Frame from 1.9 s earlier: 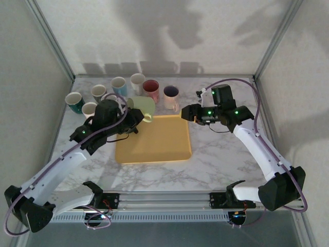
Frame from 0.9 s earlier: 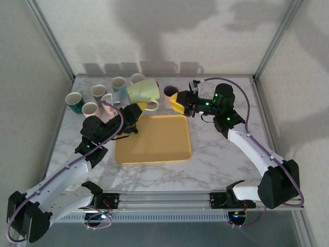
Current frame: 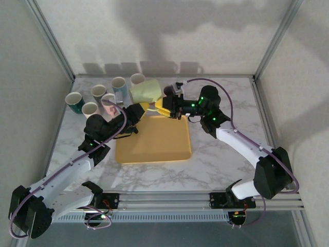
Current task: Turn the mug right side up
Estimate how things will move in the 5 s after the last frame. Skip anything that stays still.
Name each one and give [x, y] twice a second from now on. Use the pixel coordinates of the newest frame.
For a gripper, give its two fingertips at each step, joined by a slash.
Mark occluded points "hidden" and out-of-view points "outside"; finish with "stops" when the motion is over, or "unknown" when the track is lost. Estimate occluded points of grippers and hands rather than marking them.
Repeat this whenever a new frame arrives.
light green mug: [147, 93] [153, 95] [160, 96] [167, 98] [181, 95] [192, 92] stops
robot's left gripper: [148, 105]/[148, 104] [148, 104]/[148, 104] [148, 108]/[150, 104] [134, 111]/[142, 108] [125, 115]/[138, 111] [122, 119]/[136, 115] [122, 120]/[135, 115] [123, 122]/[136, 117] [122, 123]/[135, 119] [122, 126]/[133, 119] [127, 133]/[136, 127]
robot's right gripper: [155, 105]/[156, 108] [154, 105]/[154, 105] [156, 107]/[157, 108] [172, 108]/[173, 109] [193, 108]/[195, 108] [195, 101]/[197, 100] [194, 100]/[195, 99] [192, 99]/[194, 99] [190, 98]/[196, 96] [195, 99]/[203, 98] [192, 119]/[199, 119]

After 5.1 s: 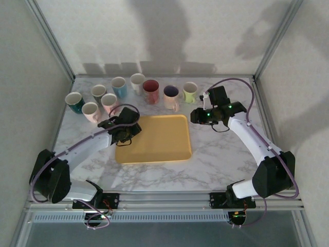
dark blue mug: hidden hidden hidden hidden [130, 122] [133, 115] [139, 102] [145, 92] [153, 91] [159, 89] [161, 86]
robot's left gripper: [127, 134]/[136, 128] [132, 130]/[139, 126] [131, 129]/[136, 126] [132, 129]/[135, 127] [131, 129]/[133, 128] [133, 123]/[135, 122] [140, 108]/[141, 107] [149, 102]/[150, 101] [159, 102]/[160, 102] [163, 101]/[164, 100] [165, 98]/[166, 97]
robot's right gripper: [192, 119]/[199, 120] [193, 118]/[200, 119] [192, 118]/[200, 118] [193, 117]/[200, 118] [193, 118]/[200, 119] [190, 118]/[197, 120] [185, 114]/[190, 118] [179, 106]/[181, 112] [172, 102]/[171, 108] [168, 100]/[167, 107] [168, 96]/[166, 101]

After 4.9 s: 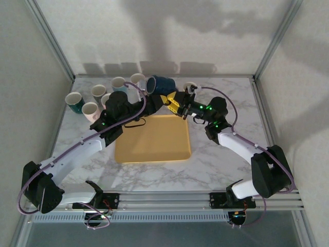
dark blue mug: [161, 86] [160, 84] [162, 86] [169, 91] [176, 96] [191, 94] [194, 100] [196, 105] [197, 107] [197, 108] [197, 110]
robot's left gripper: [165, 99]/[166, 98] [165, 96]/[165, 95] [164, 99]/[168, 97] [160, 105]/[166, 103] [151, 104]/[159, 103] [147, 109]/[156, 109] [145, 112]/[155, 111] [142, 113]/[153, 113] [140, 116]/[151, 116] [133, 116]/[145, 115] [99, 113]/[118, 107]
robot's right gripper: [168, 97]/[166, 102] [168, 96]/[167, 98] [169, 99]/[169, 100] [172, 103]/[173, 104] [184, 105]/[185, 106] [197, 103]/[199, 103] [200, 107]/[202, 106] [204, 111]/[206, 110] [203, 114]/[205, 113] [199, 115]/[205, 112] [211, 101]/[229, 101]

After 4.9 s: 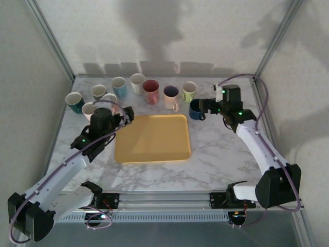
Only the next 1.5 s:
robot's left gripper: [109, 111]/[128, 107] [80, 125]/[98, 116] [83, 125]/[100, 119] [84, 122]/[102, 116]
robot's right gripper: [203, 103]/[222, 101] [223, 119]/[241, 123] [219, 121]/[236, 123] [216, 117]/[233, 119]

